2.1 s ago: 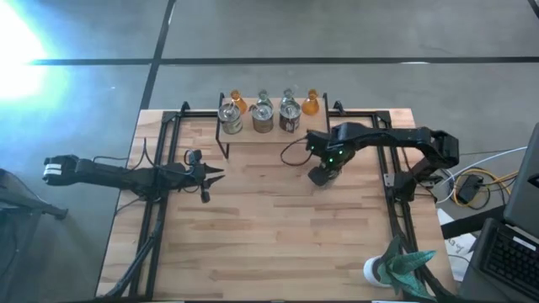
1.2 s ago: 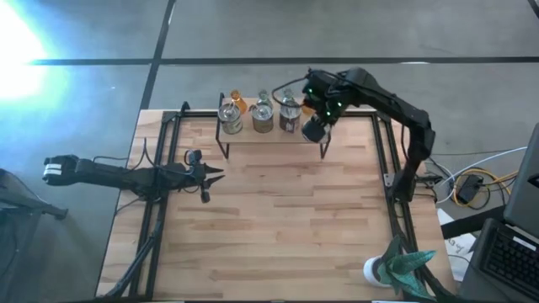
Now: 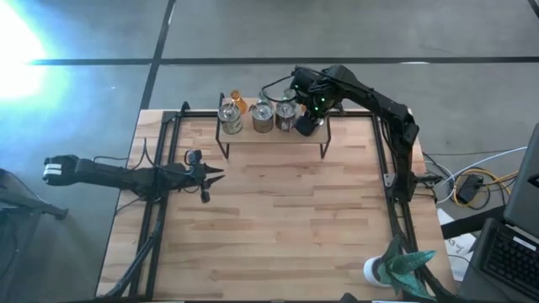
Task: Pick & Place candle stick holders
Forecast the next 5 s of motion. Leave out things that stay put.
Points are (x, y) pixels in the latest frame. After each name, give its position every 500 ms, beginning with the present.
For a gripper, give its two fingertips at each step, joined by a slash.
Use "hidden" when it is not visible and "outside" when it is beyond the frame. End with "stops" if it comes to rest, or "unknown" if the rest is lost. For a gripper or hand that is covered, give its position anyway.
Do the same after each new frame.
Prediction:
robot's right gripper: (305, 129)/(317, 116) (307, 130)/(319, 117) (307, 131)/(319, 117) (305, 131)/(317, 118) (304, 129)/(317, 116) (303, 130)/(316, 115) (305, 129)/(318, 113) (307, 125)/(321, 110) (310, 121)/(324, 106) (306, 115)/(320, 98) (318, 144)/(321, 124)

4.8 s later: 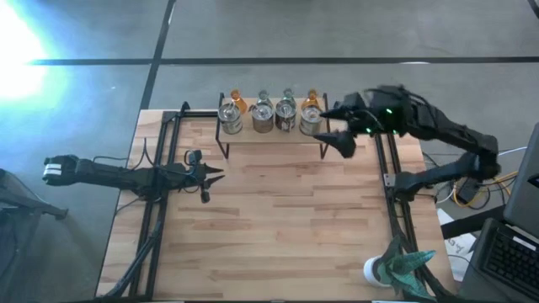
robot's left gripper: (224, 170)/(225, 175) (224, 170)/(225, 175) (224, 170)/(225, 175) (224, 170)/(225, 175) (224, 170)/(225, 175) (224, 170)/(225, 175) (224, 170)/(225, 175) (224, 170)/(225, 175) (219, 167)/(220, 171) (213, 174)/(213, 179) (213, 173)/(213, 179)
robot's right gripper: (314, 135)/(320, 116) (334, 158)/(331, 138) (357, 170)/(351, 150) (366, 176)/(363, 153) (351, 170)/(351, 158) (343, 178)/(342, 171) (341, 175)/(341, 172) stops

